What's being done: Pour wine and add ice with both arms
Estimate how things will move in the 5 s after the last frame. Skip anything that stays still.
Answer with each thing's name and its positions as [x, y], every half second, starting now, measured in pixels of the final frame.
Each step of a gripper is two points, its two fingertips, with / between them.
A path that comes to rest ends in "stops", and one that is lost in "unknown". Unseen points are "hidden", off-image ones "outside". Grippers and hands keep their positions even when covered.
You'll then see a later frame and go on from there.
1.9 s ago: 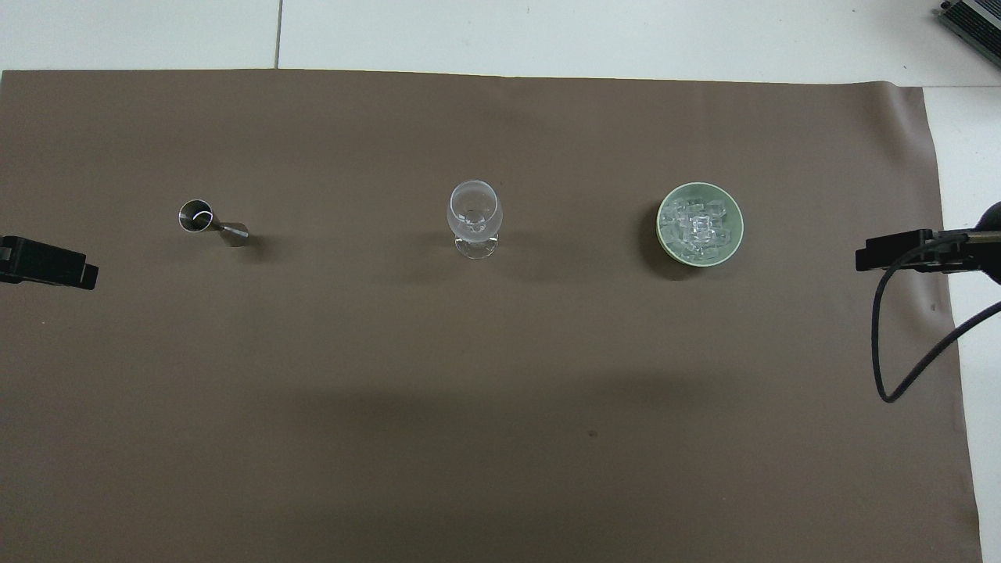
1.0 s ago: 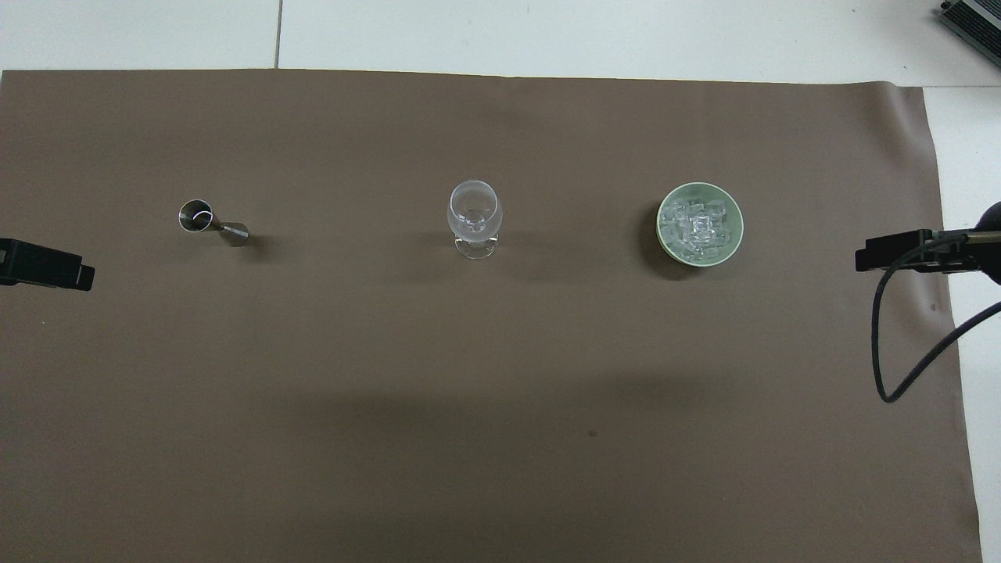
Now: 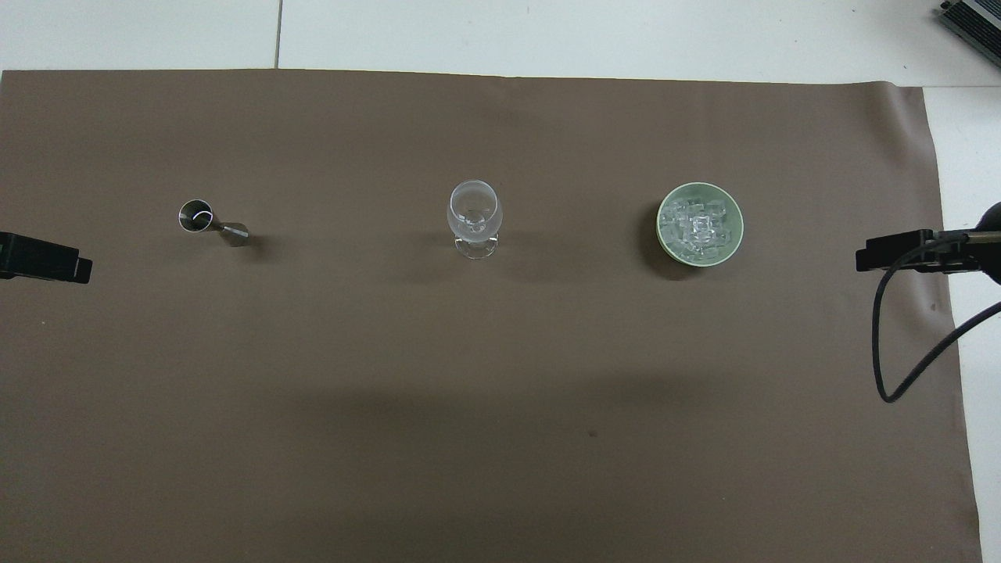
robot's left gripper: [79, 271]/outside [83, 267]/outside [82, 260]/outside [87, 249]/[5, 254] [115, 228]/[47, 258] [120, 212]/[84, 274] [130, 218]/[114, 285] [131, 221]/[125, 286] [123, 226]/[118, 291] [121, 225]/[116, 290] [114, 220]/[109, 287]

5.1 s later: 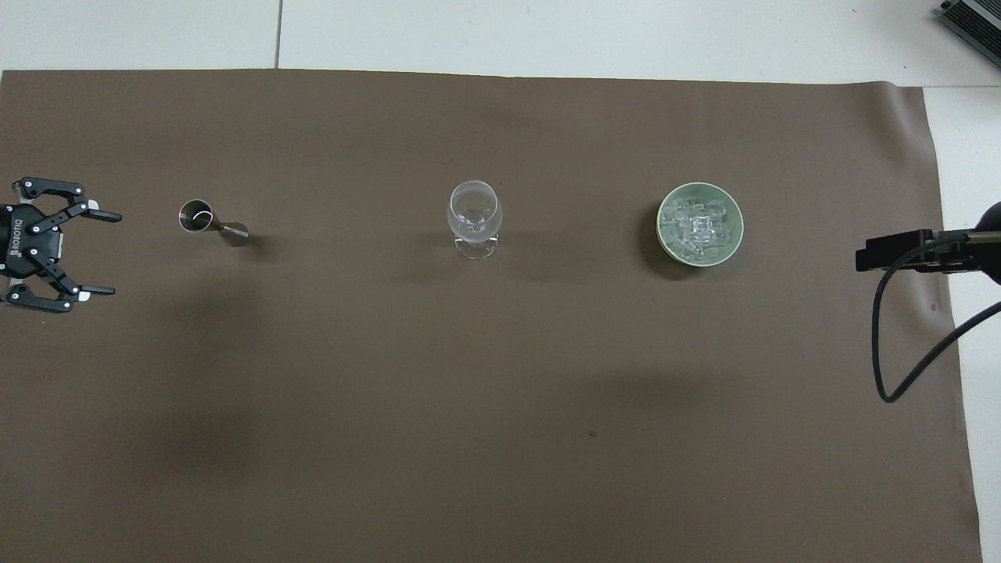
robot's left gripper: [114, 222]/[108, 289] [113, 244]/[107, 306] [139, 243]/[138, 302] [137, 235]/[143, 291] [152, 218]/[163, 274] [166, 204]/[183, 257] [191, 195]/[209, 246] [208, 192]/[226, 243] [215, 195]/[232, 242] stops

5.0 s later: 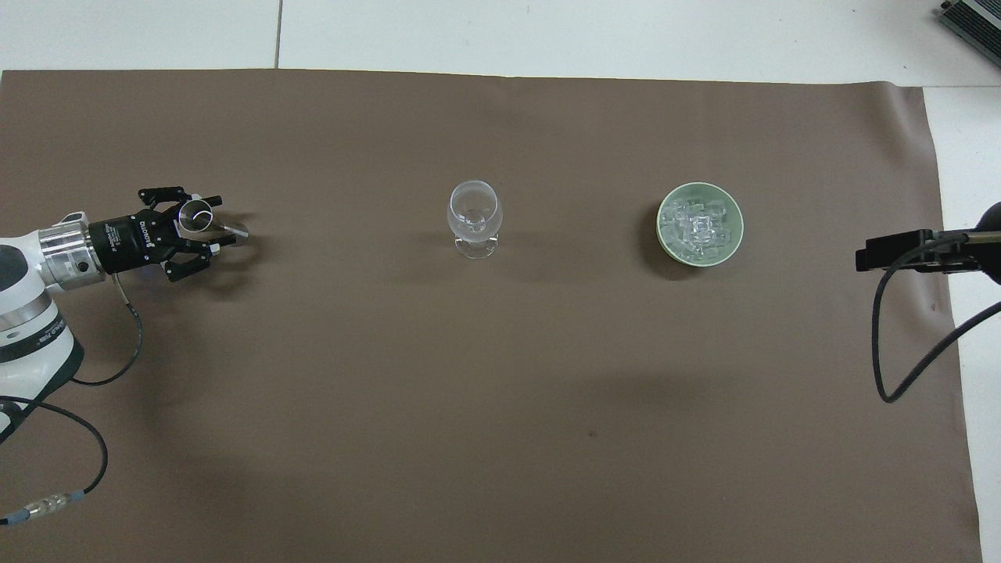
steel jigger: [213, 224] [213, 224] [213, 224] [213, 222] [211, 220] [211, 219] [212, 208] [228, 191] [268, 175] [310, 177] [342, 182]
robot's left gripper: [218, 200]/[232, 236] [220, 202]/[232, 233] [222, 205]/[231, 230] [223, 207]/[230, 227] [225, 211]/[229, 223] [225, 211]/[229, 222] [226, 203]/[230, 214] [250, 180]/[254, 192] [281, 168]/[286, 181] [333, 172]/[337, 185] [362, 178]/[366, 192]

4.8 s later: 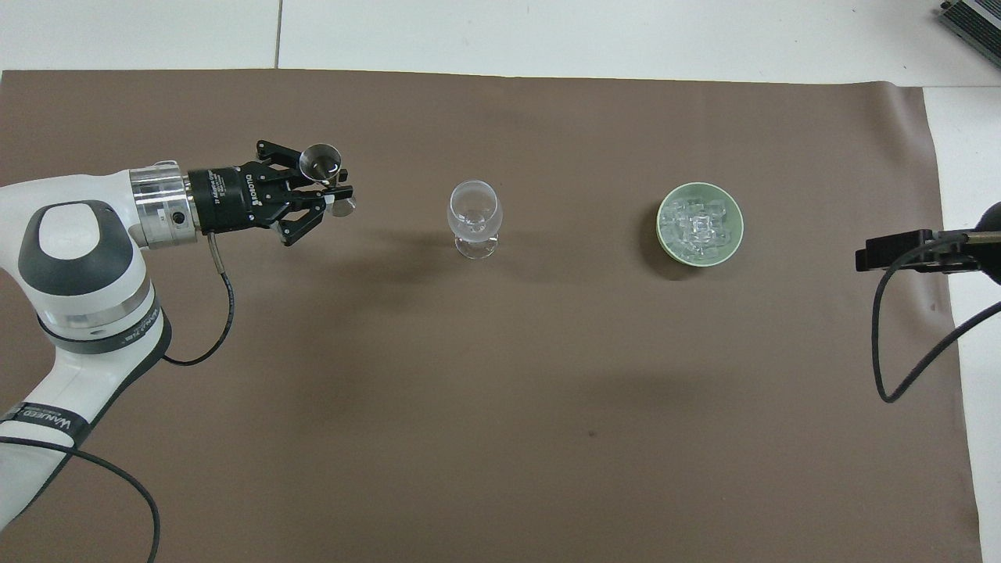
steel jigger: [328, 180] [362, 187] [386, 191] [398, 189] [405, 184] [412, 180] [421, 180] [431, 180] [434, 176] stops
robot's left gripper: [355, 177]/[359, 190] [380, 182]/[384, 197] [402, 187]/[406, 201] [412, 182]/[417, 197] [415, 175]/[421, 189] [417, 173]/[424, 187] [425, 172]/[433, 186] [428, 172]/[435, 186] [427, 165]/[434, 179] [431, 161]/[438, 175] [429, 155]/[435, 170]

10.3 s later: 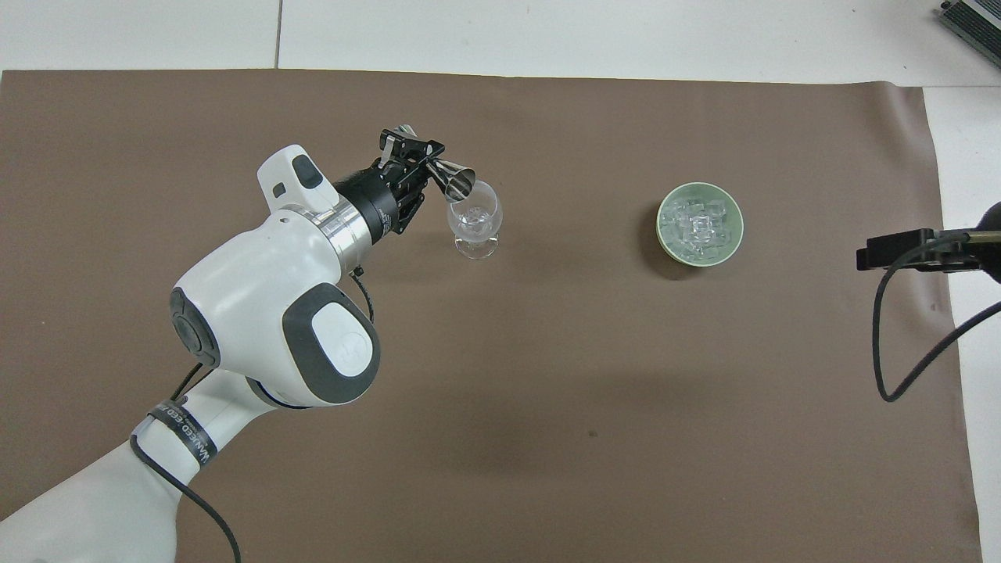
robot's right gripper: [938, 261]/[859, 259] [946, 255]/[867, 249] [936, 247]/[859, 235] [928, 248]/[851, 234] [927, 248]/[851, 234] [927, 248]/[850, 235] [929, 238]/[853, 224] [922, 239]/[847, 226] [839, 227]/[771, 213] [817, 217]/[752, 203] [789, 212]/[727, 205]

